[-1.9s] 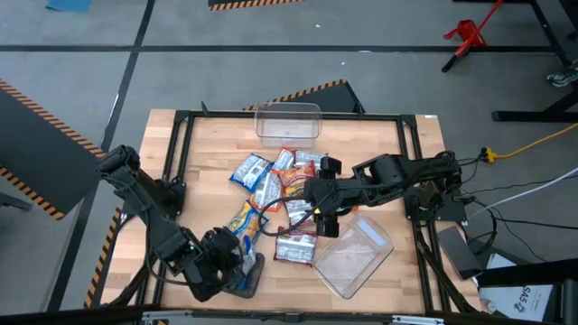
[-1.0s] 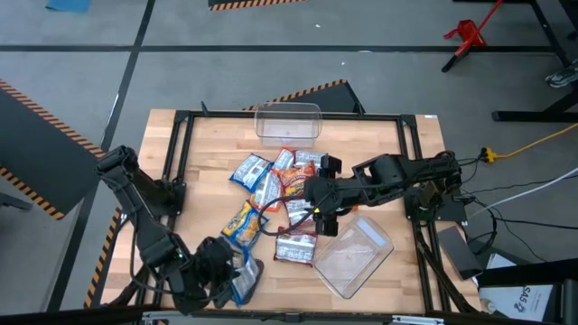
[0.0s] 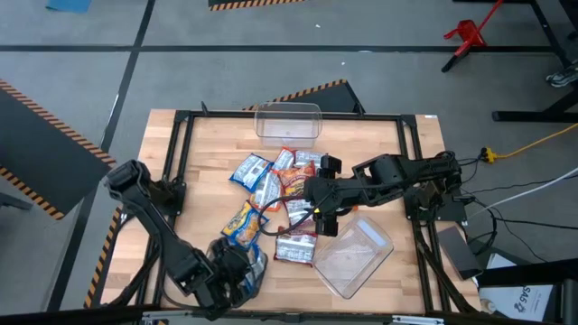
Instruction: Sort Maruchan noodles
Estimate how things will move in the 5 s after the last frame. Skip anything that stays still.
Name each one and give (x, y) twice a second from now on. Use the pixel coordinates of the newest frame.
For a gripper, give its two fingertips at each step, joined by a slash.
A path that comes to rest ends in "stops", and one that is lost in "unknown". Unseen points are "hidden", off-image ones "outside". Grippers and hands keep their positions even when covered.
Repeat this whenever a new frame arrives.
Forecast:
robot's left gripper: (252, 268)/(252, 269) (259, 267)/(260, 269) (265, 272)/(268, 278) (274, 276)/(276, 282) (249, 252)/(250, 255) (242, 265)/(242, 265) (253, 271)/(253, 271) (257, 266)/(257, 266) (259, 268)/(259, 268) (264, 269)/(264, 269) (259, 264)/(259, 264)
robot's right gripper: (305, 209)/(307, 188) (305, 209)/(307, 188) (304, 212)/(306, 191) (310, 229)/(312, 207) (319, 239)/(324, 217) (305, 256)/(311, 236) (290, 274)/(294, 256) (285, 285)/(286, 283) (277, 280)/(277, 280) (269, 269)/(269, 269) (266, 264)/(266, 264)

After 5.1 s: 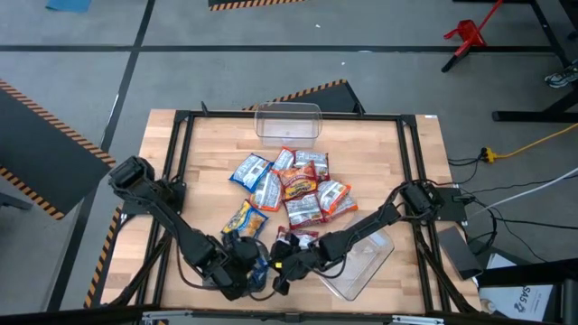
robot's left gripper: (257, 262)/(257, 262) (240, 233)/(241, 233) (234, 199)/(238, 207) (236, 197)/(241, 202) (239, 204)/(245, 212) (238, 208)/(245, 217) (241, 209)/(247, 217) (242, 209)/(249, 218) (244, 215)/(249, 220) stops
robot's right gripper: (266, 264)/(266, 264) (269, 265)/(269, 265) (280, 247)/(282, 241) (275, 232)/(279, 218) (264, 226)/(268, 213) (262, 228)/(266, 215) (257, 224)/(261, 213) (256, 220)/(256, 219) (254, 220)/(254, 220) (250, 213)/(250, 213) (257, 211)/(257, 207)

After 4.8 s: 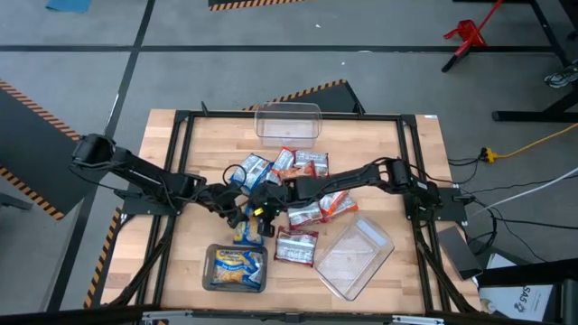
blue Maruchan noodle packet: (249, 224) (252, 222) (241, 226) (225, 239) (215, 252) (216, 258) (216, 264) (217, 267) (222, 269) (222, 273) (223, 274)
robot's left gripper: (246, 217)/(249, 220) (248, 213)/(250, 215) (238, 217)/(239, 217) (220, 231)/(220, 231) (218, 242)/(218, 242) (223, 248)/(223, 248) (225, 259)/(225, 259) (224, 265)/(224, 265) (228, 266)/(228, 267) (222, 268)/(222, 272) (218, 265)/(219, 268)
robot's right gripper: (254, 214)/(254, 214) (260, 201)/(261, 191) (276, 197)/(276, 186) (281, 212)/(280, 201) (282, 214)/(282, 202) (287, 210)/(287, 199) (295, 198)/(296, 186) (298, 202)/(298, 190) (299, 204)/(300, 192) (300, 209)/(300, 197) (282, 218)/(281, 206)

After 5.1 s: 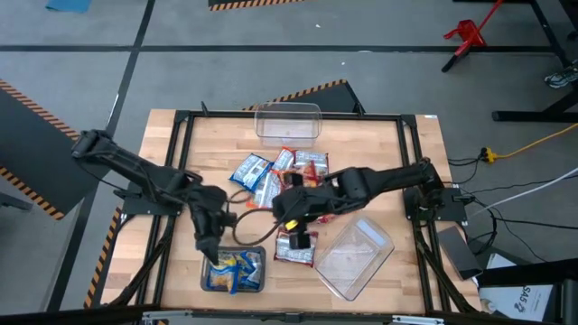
robot's left gripper: (217, 262)/(217, 265) (222, 223)/(220, 225) (223, 204)/(221, 206) (225, 203)/(223, 206) (227, 198)/(226, 201) (228, 194)/(227, 197) (237, 168)/(240, 172) (244, 169)/(246, 181) (243, 175)/(244, 188) (246, 174)/(247, 187) (248, 177)/(249, 184)
robot's right gripper: (273, 224)/(272, 211) (229, 268)/(225, 256) (239, 276)/(236, 266) (250, 271)/(246, 261) (239, 277)/(235, 267) (238, 268)/(234, 257) (280, 206)/(280, 193) (300, 197)/(302, 184) (302, 191)/(305, 179) stops

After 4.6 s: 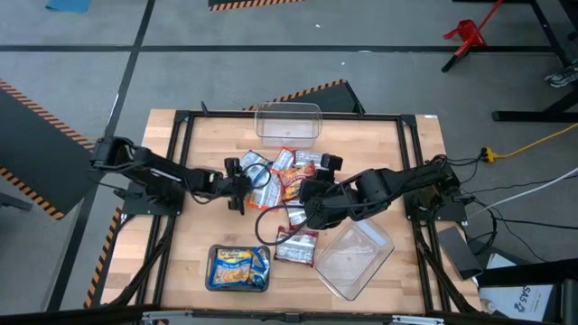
blue Maruchan noodle packet: (253, 170) (251, 177) (250, 184) (245, 195) (237, 222) (236, 253) (235, 278) (236, 280) (237, 272) stops
robot's left gripper: (248, 174)/(249, 187) (247, 178)/(248, 181) (245, 187)/(245, 188) (240, 193)/(240, 193) (233, 223)/(233, 223) (233, 256)/(233, 256) (233, 284)/(233, 285) (236, 280)/(236, 281) (236, 271)/(236, 271) (237, 273)/(237, 273) (234, 279)/(234, 279)
robot's right gripper: (304, 191)/(307, 179) (306, 192)/(310, 181) (308, 197)/(311, 185) (322, 199)/(325, 187) (334, 206)/(338, 193) stops

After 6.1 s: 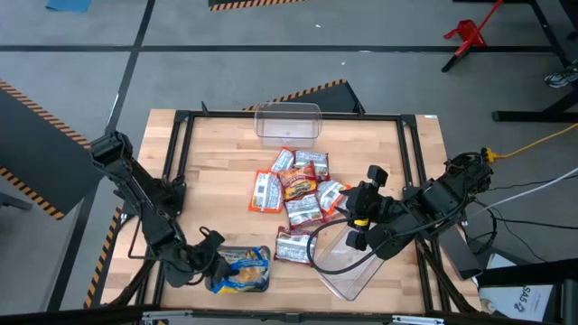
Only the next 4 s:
blue Maruchan noodle packet: (237, 275) (233, 273) (231, 271) (230, 270) (230, 270) (230, 270) (230, 270) (229, 262) (229, 259)
robot's left gripper: (238, 273)/(239, 273) (230, 268)/(231, 269) (226, 265)/(227, 266) (222, 259)/(227, 263) (218, 250)/(222, 254) (218, 220)/(219, 223) (217, 209)/(218, 213) (217, 207)/(219, 210) (217, 197)/(217, 200)
robot's right gripper: (335, 207)/(339, 194) (335, 209)/(339, 196) (334, 211)/(338, 198) (331, 213)/(335, 200) (292, 235)/(293, 220) (241, 288)/(235, 276) (232, 292)/(225, 281) (234, 272)/(229, 262) (233, 263)/(228, 252)

